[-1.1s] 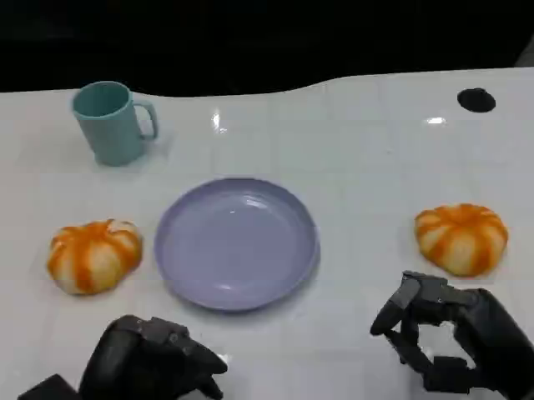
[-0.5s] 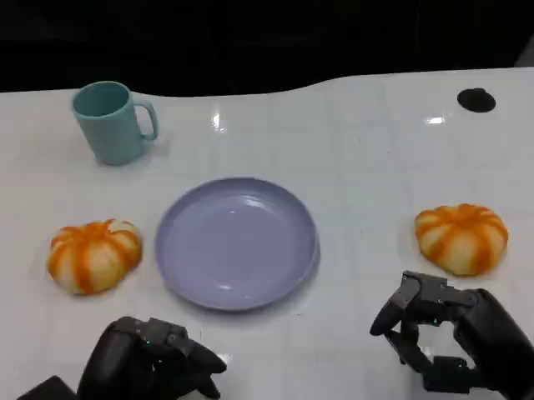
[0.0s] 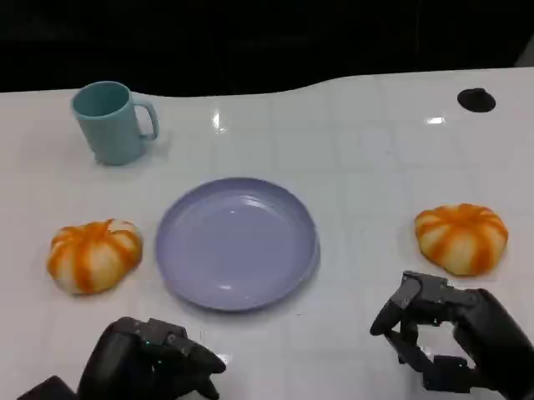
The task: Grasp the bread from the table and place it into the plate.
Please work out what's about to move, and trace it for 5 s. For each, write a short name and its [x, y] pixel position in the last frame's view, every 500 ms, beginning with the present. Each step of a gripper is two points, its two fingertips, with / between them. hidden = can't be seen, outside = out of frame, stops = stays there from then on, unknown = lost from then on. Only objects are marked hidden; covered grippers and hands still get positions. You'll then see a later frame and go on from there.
orange-striped bread roll: [461, 239] [461, 239] [461, 239] [461, 239] [461, 237] [461, 233] [444, 233] [380, 232] [306, 232] [250, 231] [227, 244]
right gripper: [386, 333]/[373, 332] [401, 313]/[379, 270] [426, 298]/[396, 223] [453, 290]/[422, 207] [462, 281]/[435, 208] [466, 271]/[444, 212] [453, 268]/[431, 221] [395, 268]/[370, 224] [326, 269]/[298, 226] [274, 267]/[241, 219] [255, 267]/[217, 204]

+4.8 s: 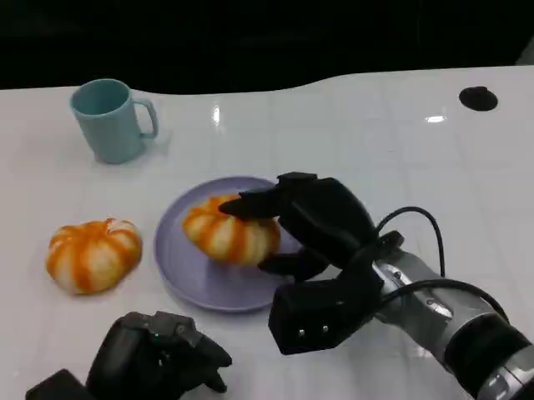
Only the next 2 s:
orange-striped bread roll: [232, 230] [220, 264] stops
right gripper: [259, 265]/[220, 208] [248, 271]/[213, 199] [279, 280]/[250, 206] [326, 291]/[302, 244] [370, 298]/[346, 294]

